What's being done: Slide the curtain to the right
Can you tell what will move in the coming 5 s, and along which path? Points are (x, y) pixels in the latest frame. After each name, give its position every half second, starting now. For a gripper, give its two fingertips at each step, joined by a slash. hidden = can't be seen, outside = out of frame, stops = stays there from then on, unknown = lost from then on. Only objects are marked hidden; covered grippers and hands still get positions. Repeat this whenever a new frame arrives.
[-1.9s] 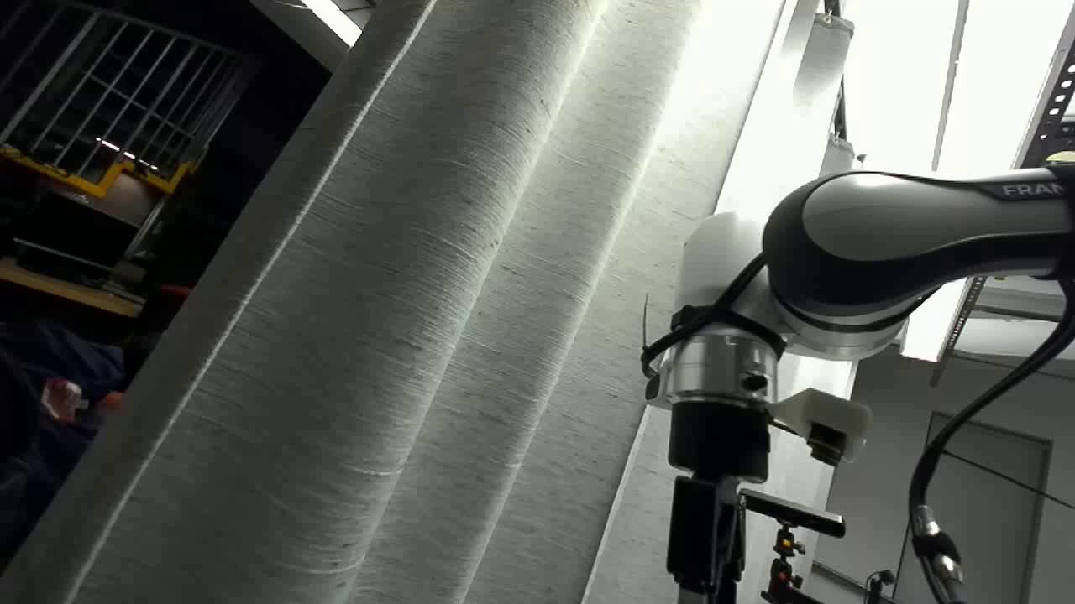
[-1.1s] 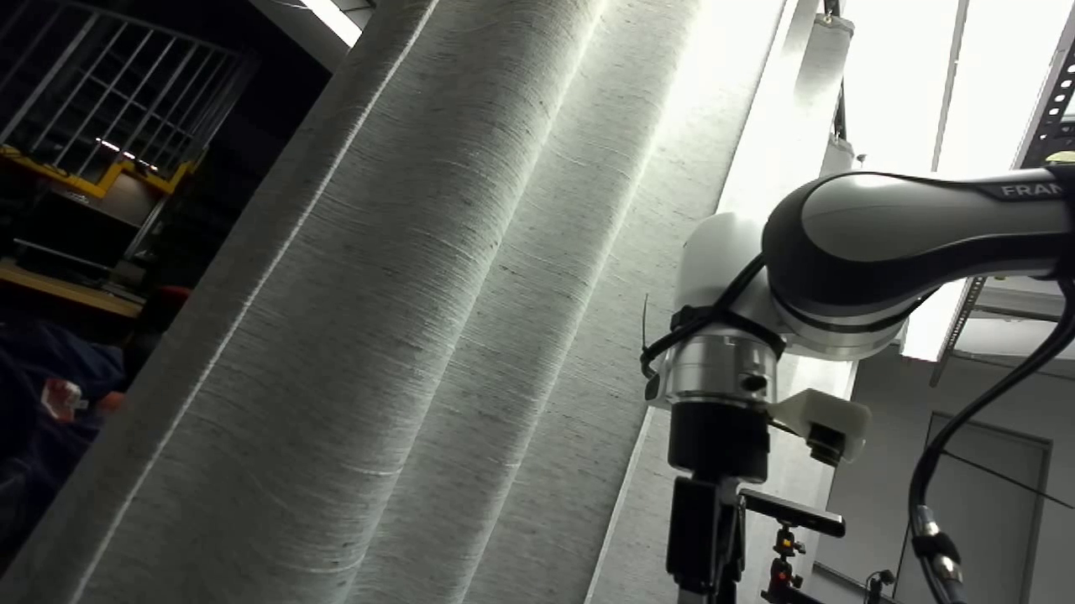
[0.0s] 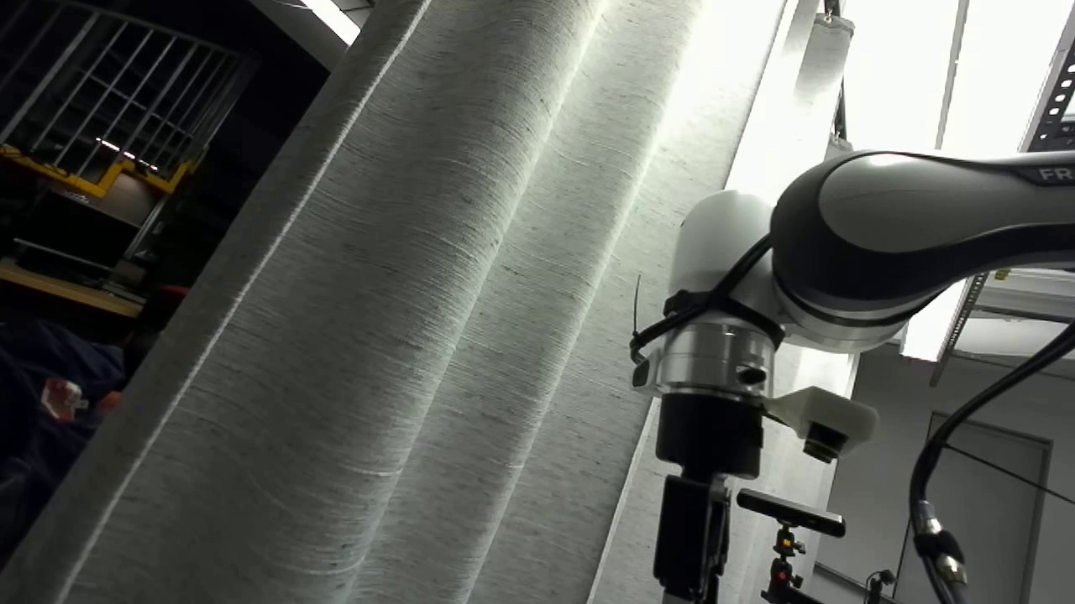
grey curtain: (504, 322) (504, 322) (504, 322) (504, 322) (504, 322) (504, 322) (504, 322) (501, 322) (497, 322) (511, 324) (594, 333)
gripper: outside (601, 567)/(568, 602) (508, 474)/(458, 483) (464, 335)/(405, 314) (471, 277)/(414, 244) (470, 274)/(412, 242) (498, 155)/(444, 82) (510, 105)/(460, 27) (446, 98)/(423, 66) (432, 109)/(431, 108) (546, 212)/(546, 211)

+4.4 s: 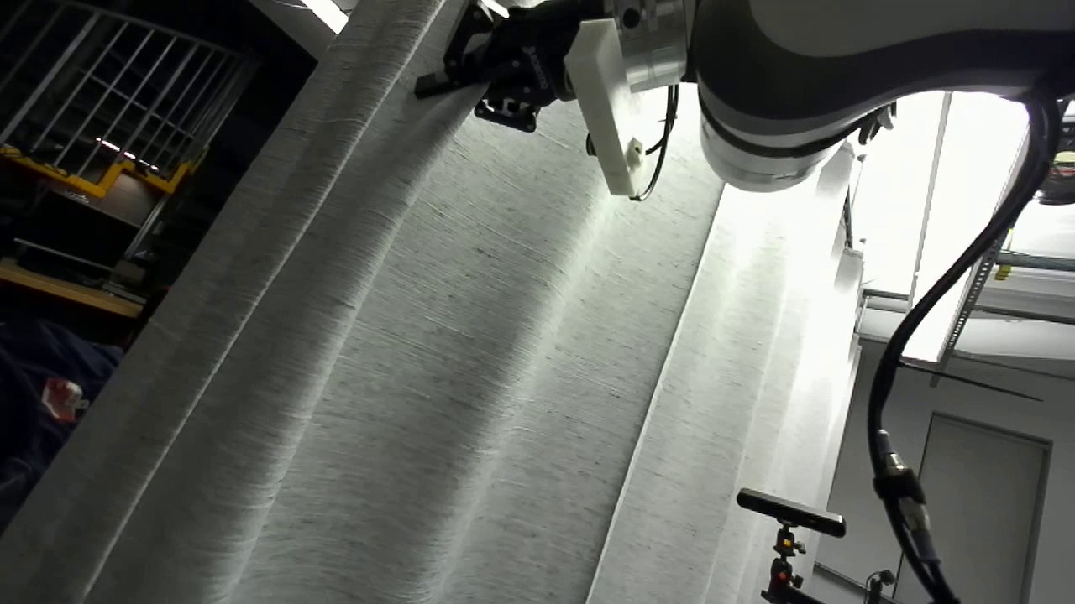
grey curtain: (494, 322) (577, 331) (661, 340) (739, 349) (744, 345) (746, 341) (702, 346) (669, 346) (685, 344) (710, 341) (720, 341)
gripper: (422, 95)/(421, 93) (521, 192)/(520, 191) (633, 265)/(633, 265) (709, 329)/(709, 328) (744, 353)/(743, 352) (694, 341)/(694, 340) (623, 313)/(623, 313) (602, 307)/(598, 303) (622, 355)/(596, 337) (681, 401)/(640, 390) (693, 398)/(652, 389)

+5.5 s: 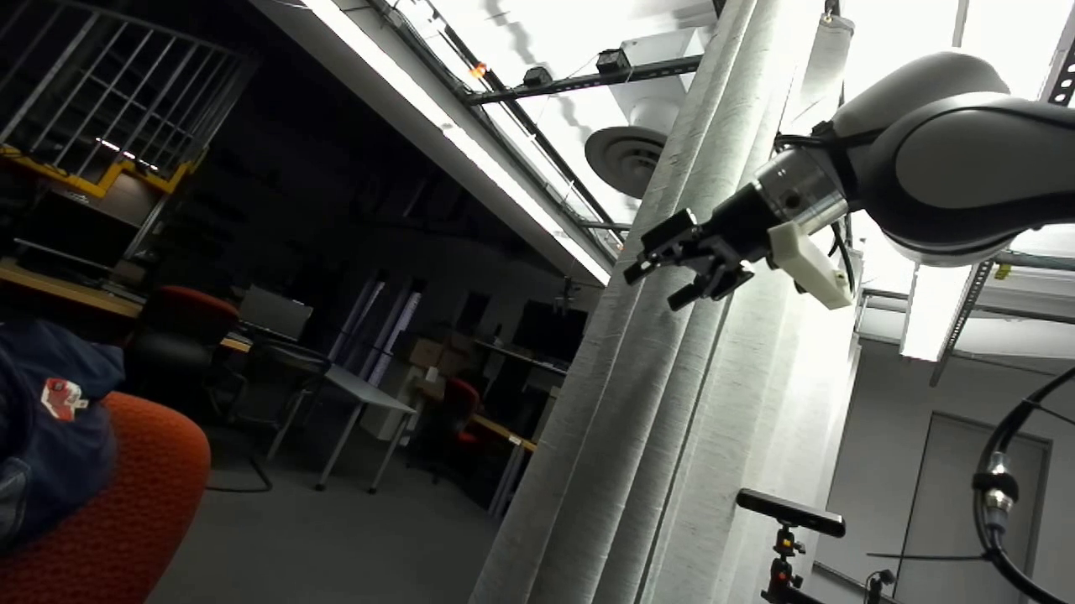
grey curtain: (707, 342) (687, 345) (688, 344) (690, 342) (687, 342) (733, 361) (762, 354) (763, 349) (756, 348) (738, 355) (745, 353)
gripper: (670, 306)/(629, 283) (667, 221)/(629, 185) (662, 215)/(625, 179) (623, 209)/(588, 182) (617, 231)/(604, 223) (706, 287)/(705, 286) (780, 319)/(779, 318) (783, 327)/(782, 326) (739, 316)/(738, 316) (717, 313)/(716, 312) (733, 320)/(732, 319)

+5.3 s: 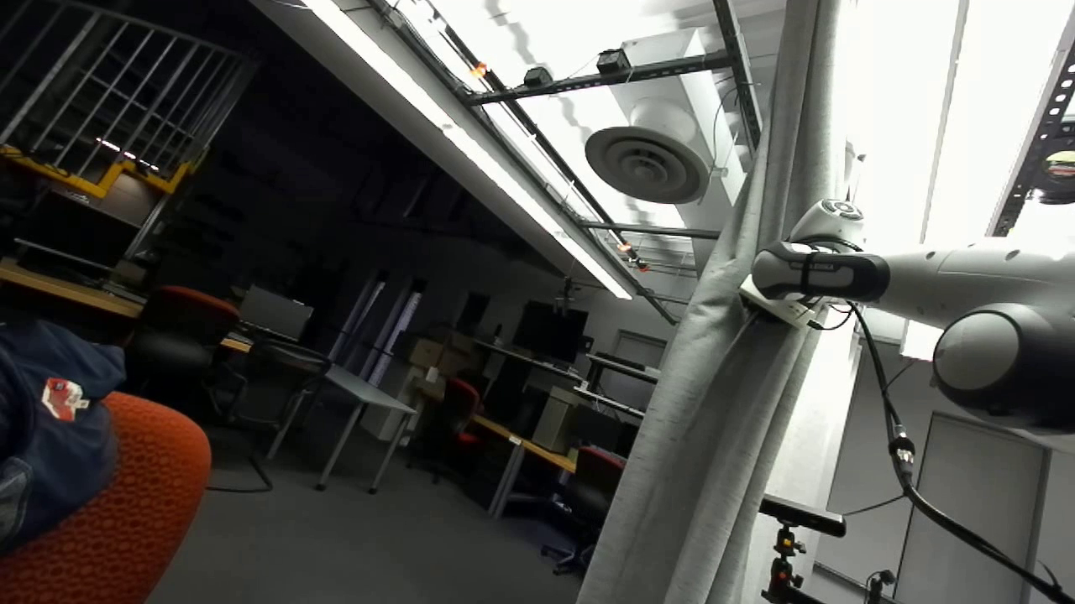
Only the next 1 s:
grey curtain: (752, 349) (765, 344) (772, 337)
gripper: (751, 324)/(750, 323) (775, 332)/(775, 332) (803, 339)/(802, 338)

